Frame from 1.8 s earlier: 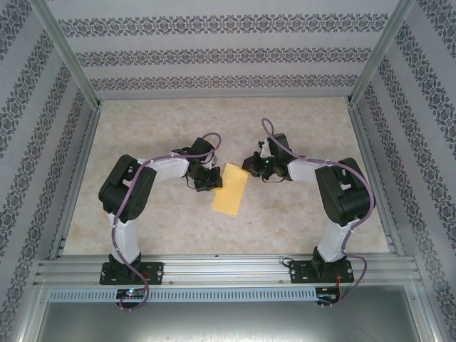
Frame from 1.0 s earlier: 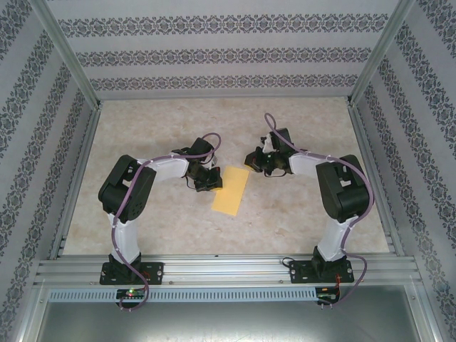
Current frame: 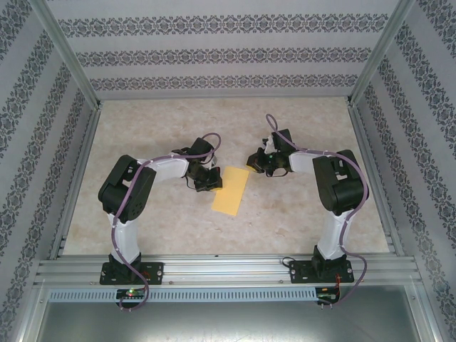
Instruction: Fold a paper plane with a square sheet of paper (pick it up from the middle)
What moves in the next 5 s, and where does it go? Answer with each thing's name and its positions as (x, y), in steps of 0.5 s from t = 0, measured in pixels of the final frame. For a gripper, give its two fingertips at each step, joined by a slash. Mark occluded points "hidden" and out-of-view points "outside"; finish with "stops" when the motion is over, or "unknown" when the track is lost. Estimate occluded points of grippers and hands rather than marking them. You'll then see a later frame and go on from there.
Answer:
robot's left gripper: (220, 189)/(220, 189) (220, 189)/(220, 189) (219, 194)/(219, 194) (206, 187)/(215, 182) (204, 193)/(214, 186) (205, 195)/(215, 189) (207, 196)/(217, 189) (214, 198)/(223, 192) (215, 197)/(224, 192) (217, 197)/(224, 193) (219, 195)/(226, 191)
robot's right gripper: (246, 165)/(246, 165) (245, 169)/(246, 170) (248, 165)/(252, 167) (242, 192)/(250, 195) (237, 193)/(245, 196) (234, 195)/(242, 198) stops

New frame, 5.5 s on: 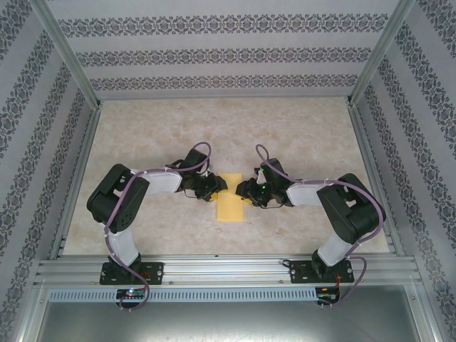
yellow folded paper: (230, 197) (230, 195) (230, 193) (227, 190) (221, 184) (219, 187) (220, 188) stops
robot's left gripper: (220, 195)/(227, 191) (224, 192)/(227, 190) (224, 183)/(224, 182) (226, 180)/(226, 180) (222, 160)/(222, 160) (224, 179)/(224, 179) (225, 180)/(225, 180) (225, 180)/(225, 180) (225, 180)/(225, 180) (223, 181)/(225, 180) (198, 178)/(208, 177)
robot's right gripper: (235, 194)/(241, 198) (236, 193)/(242, 198) (243, 184)/(253, 188) (249, 191)/(262, 193) (265, 188)/(278, 192) (254, 189)/(270, 192) (216, 198)/(232, 193) (204, 209)/(221, 199) (211, 206)/(220, 201) (215, 204)/(215, 204) (217, 203)/(217, 203)

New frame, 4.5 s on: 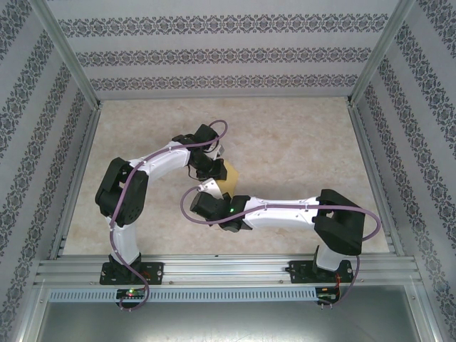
robot's left gripper: (222, 181)/(225, 180) (198, 179)/(207, 177) (200, 199)/(202, 198) (206, 200)/(208, 200) (209, 204)/(211, 204) (209, 208)/(210, 208) stops
robot's right gripper: (215, 204)/(215, 204) (217, 203)/(217, 203) (215, 203)/(215, 203) (222, 204)/(223, 204) (224, 202)/(224, 202) (225, 202)/(225, 202) (229, 198)/(230, 198) stops

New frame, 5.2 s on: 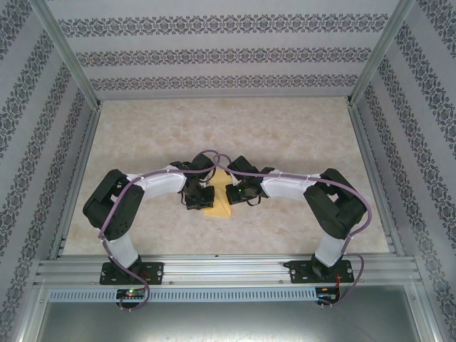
robot's left gripper: (209, 208)/(209, 208) (209, 208)/(209, 208) (205, 203)/(206, 202) (213, 196)/(213, 195) (220, 194)/(221, 193) stops
robot's right gripper: (231, 197)/(231, 197) (231, 198)/(231, 197) (230, 197)/(231, 197) (230, 197)/(231, 197) (230, 197)/(231, 197) (229, 197)/(231, 197) (223, 186)/(227, 186) (220, 205)/(220, 205) (221, 208)/(222, 208) (222, 210)/(223, 211) (221, 212)/(223, 213)

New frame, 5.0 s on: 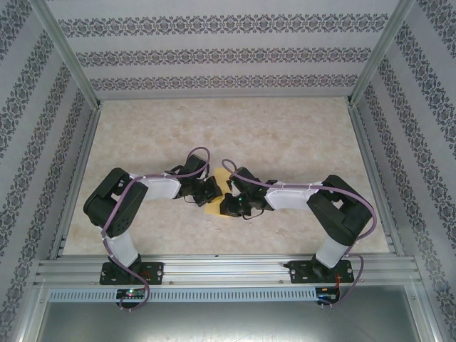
robot's left gripper: (221, 197)/(221, 197) (221, 197)/(221, 197) (221, 197)/(221, 197) (221, 197)/(221, 197) (221, 197)/(222, 197) (221, 197)/(222, 197) (221, 197)/(221, 196) (218, 195)/(218, 195) (216, 193)/(217, 192) (215, 188)/(215, 188) (221, 191)/(221, 190)
robot's right gripper: (221, 212)/(223, 213) (225, 214)/(226, 215) (226, 207)/(226, 207) (226, 211)/(226, 211) (232, 215)/(232, 215) (225, 204)/(226, 204) (227, 209)/(227, 210) stops

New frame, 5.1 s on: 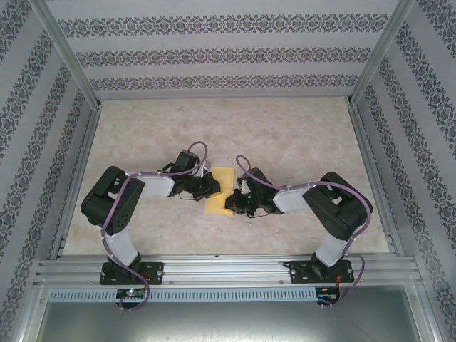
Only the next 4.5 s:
robot's left gripper: (222, 191)/(222, 191) (219, 194)/(219, 193) (216, 190)/(216, 190) (210, 186)/(211, 186) (206, 178)/(207, 177) (217, 187)/(217, 187) (215, 192)/(215, 192) stops
robot's right gripper: (225, 208)/(225, 208) (225, 208)/(225, 208) (225, 208)/(225, 208) (225, 208)/(225, 208) (225, 208)/(225, 208) (225, 208)/(225, 208) (225, 209)/(226, 209) (215, 199)/(216, 199) (219, 205)/(219, 205) (229, 215)/(230, 216)

